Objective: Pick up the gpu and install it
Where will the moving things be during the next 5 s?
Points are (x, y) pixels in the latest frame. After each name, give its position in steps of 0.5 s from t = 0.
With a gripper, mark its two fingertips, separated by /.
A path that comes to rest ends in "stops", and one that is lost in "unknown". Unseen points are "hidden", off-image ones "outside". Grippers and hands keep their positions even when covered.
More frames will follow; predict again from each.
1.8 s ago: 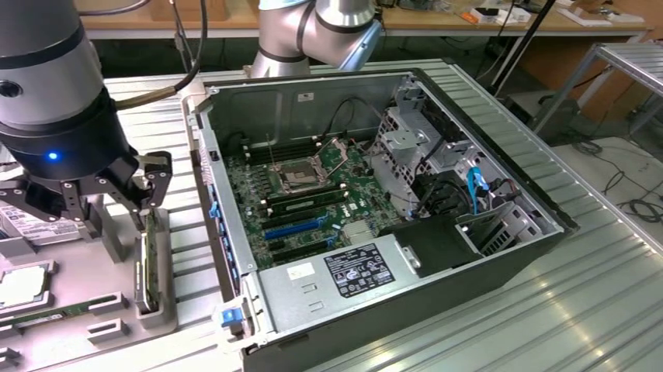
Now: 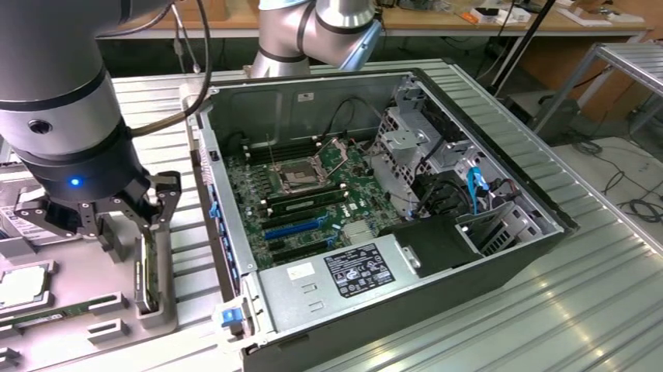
gripper: (148, 237)/(110, 243) (150, 241)/(113, 248) (152, 246)/(116, 252) (154, 250)/(119, 257) (156, 255)/(121, 261) (157, 258)/(122, 265) (158, 261)/(123, 268) (158, 262)/(123, 268) (152, 263)/(130, 267) stops

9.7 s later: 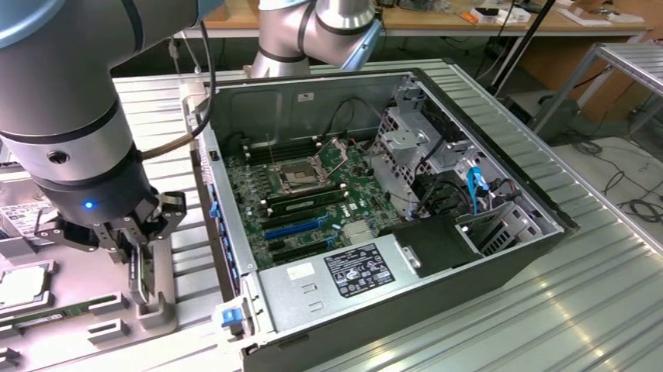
graphics card: (141, 249) (140, 246) (138, 243) (137, 240) (136, 238) (135, 235) (134, 233) (133, 232) (132, 230) stops
gripper: (145, 252)/(129, 255) (143, 249)/(127, 251) (142, 246)/(126, 249) (141, 242)/(124, 245) (140, 240)/(123, 242) (139, 237)/(122, 240) (137, 234)/(120, 237) (136, 232)/(119, 235) (136, 231)/(118, 233) stops

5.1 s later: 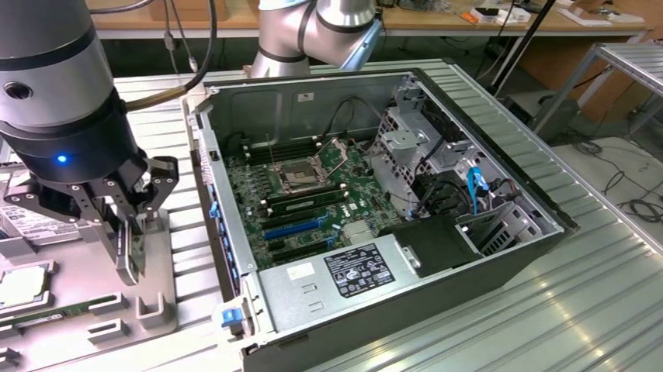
graphics card: (131, 226) (129, 223) (127, 220) (126, 217) (124, 213) (123, 210) (121, 207) (119, 203) (117, 198) (116, 194) (114, 190)
gripper: (134, 227)/(116, 230) (133, 224)/(115, 227) (131, 221)/(113, 224) (130, 217)/(111, 220) (128, 214)/(109, 217) (126, 209)/(107, 212) (124, 206)/(105, 209) (123, 203)/(103, 206) (121, 199)/(101, 202) (119, 195)/(99, 198) (117, 190)/(96, 193)

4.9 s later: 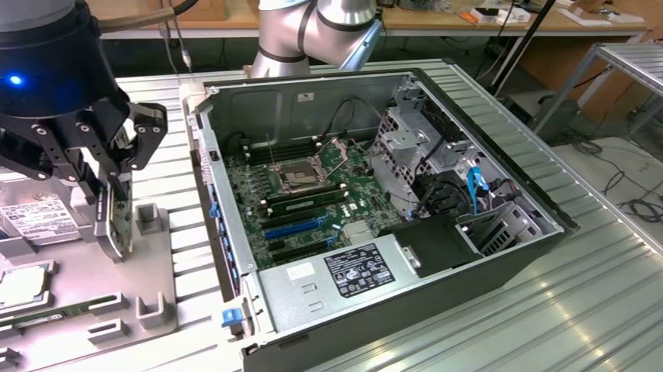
graphics card: (114, 191) (112, 187) (110, 183) (108, 179) (106, 175) (105, 171) (104, 167) (102, 164) (103, 161) (108, 160) (113, 159)
gripper: (117, 191)/(97, 193) (116, 187)/(95, 190) (114, 182)/(92, 185) (111, 178)/(90, 180) (109, 173)/(87, 176) (107, 168)/(85, 171) (105, 163)/(82, 165) (103, 159)/(79, 161) (105, 158)/(82, 161) (112, 157)/(89, 160) (116, 157)/(93, 159)

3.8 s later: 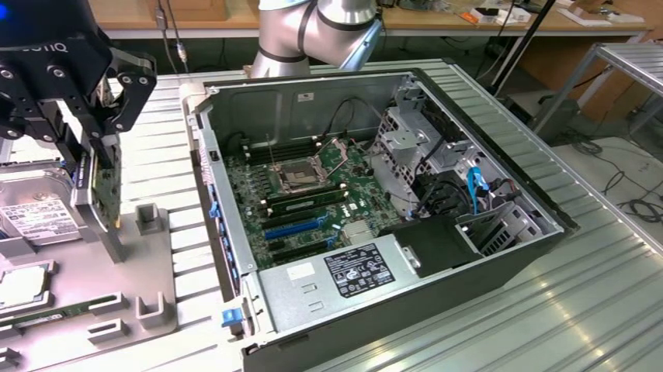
graphics card: (102, 161) (106, 160) (111, 159) (115, 158) (120, 157) (127, 156) (134, 155) (140, 154) (146, 153) (152, 152) (158, 150)
gripper: (103, 159)/(79, 161) (110, 158)/(87, 160) (114, 157)/(92, 159) (120, 156)/(97, 159) (125, 156)/(103, 158) (133, 155)/(111, 157) (140, 154)/(118, 156) (145, 153)/(123, 155) (151, 152)/(130, 154) (158, 151)/(137, 153) (163, 151)/(142, 152)

